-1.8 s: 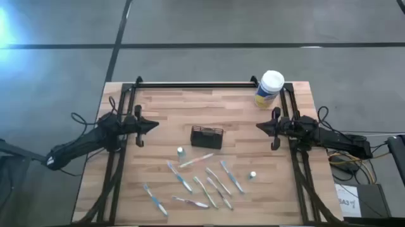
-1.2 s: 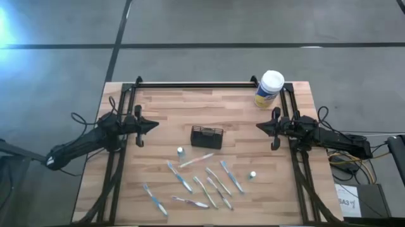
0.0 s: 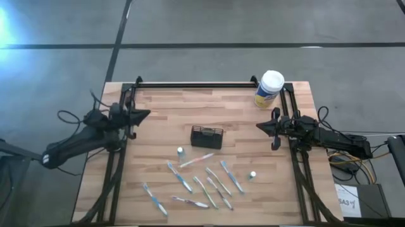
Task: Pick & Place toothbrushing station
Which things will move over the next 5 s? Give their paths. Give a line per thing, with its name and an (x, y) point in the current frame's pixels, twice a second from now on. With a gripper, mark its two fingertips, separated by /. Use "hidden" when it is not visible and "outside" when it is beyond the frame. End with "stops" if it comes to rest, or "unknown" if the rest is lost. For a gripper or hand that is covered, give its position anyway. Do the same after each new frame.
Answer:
robot's left gripper: (151, 111)/(151, 111) (160, 109)/(160, 109) (173, 121)/(174, 123) (179, 136)/(182, 144) (180, 139)/(184, 148) (182, 145)/(183, 155) (181, 146)/(183, 155) (181, 143)/(184, 153) (181, 146)/(183, 155) stops

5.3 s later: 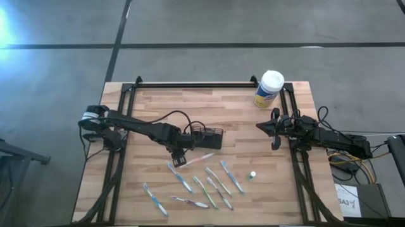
small teal toothpaste tube with white cap: hidden hidden hidden hidden hidden (178, 129) (188, 128) hidden hidden hidden hidden
robot's left gripper: (181, 148)/(182, 152) (183, 148)/(184, 155) (184, 148)/(186, 155) (185, 147)/(187, 153) (185, 147)/(186, 151) (182, 135)/(181, 139) (182, 120)/(181, 124) (205, 130)/(204, 134) (207, 130)/(206, 134) (206, 134)/(205, 138) (207, 137)/(206, 141)

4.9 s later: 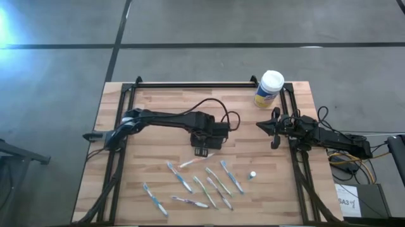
robot's left gripper: (207, 136)/(206, 140) (207, 136)/(206, 140) (209, 134)/(208, 138) (207, 134)/(206, 138) (206, 134)/(205, 138) (207, 130)/(205, 138) (199, 123)/(197, 132) (172, 124)/(172, 125) (168, 132)/(168, 132) (159, 133)/(159, 133) (158, 131)/(158, 132)

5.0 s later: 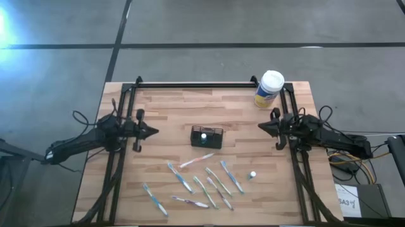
small teal toothpaste tube with white cap: (252, 176) (252, 176) (252, 176) (252, 176) hidden hidden hidden hidden hidden (235, 162) (226, 134)
robot's right gripper: (258, 126)/(258, 126) (261, 132)/(261, 132) (250, 151)/(250, 151) (254, 166)/(254, 166) (252, 180)/(249, 175) (256, 182)/(248, 173) (255, 180)/(248, 174) (254, 178)/(251, 174) (251, 177)/(249, 173) (239, 164)/(238, 160) (229, 132)/(230, 128)

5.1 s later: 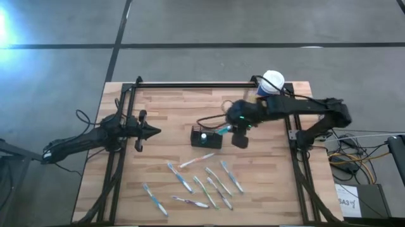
small teal toothpaste tube with white cap: (225, 130) (210, 123) hidden hidden hidden hidden hidden hidden hidden hidden hidden
robot's right gripper: (228, 131)/(229, 127) (214, 124)/(215, 121) (210, 130)/(211, 127) (211, 134)/(211, 130) (211, 136)/(212, 133) (210, 138)/(210, 135) (211, 139)/(211, 135) (210, 139)/(210, 135) stops

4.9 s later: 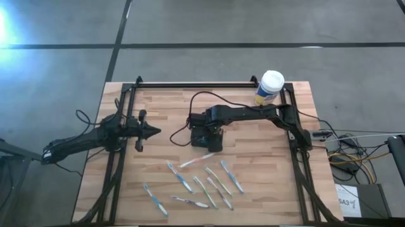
robot's right gripper: (208, 140)/(208, 136) (209, 140)/(208, 137) (209, 141)/(208, 136) (208, 141)/(207, 135) (213, 135)/(213, 129) (230, 127)/(230, 123) (235, 143)/(235, 142) (236, 149)/(236, 149) (229, 154)/(229, 154) (223, 163)/(224, 161) (228, 175)/(231, 169)

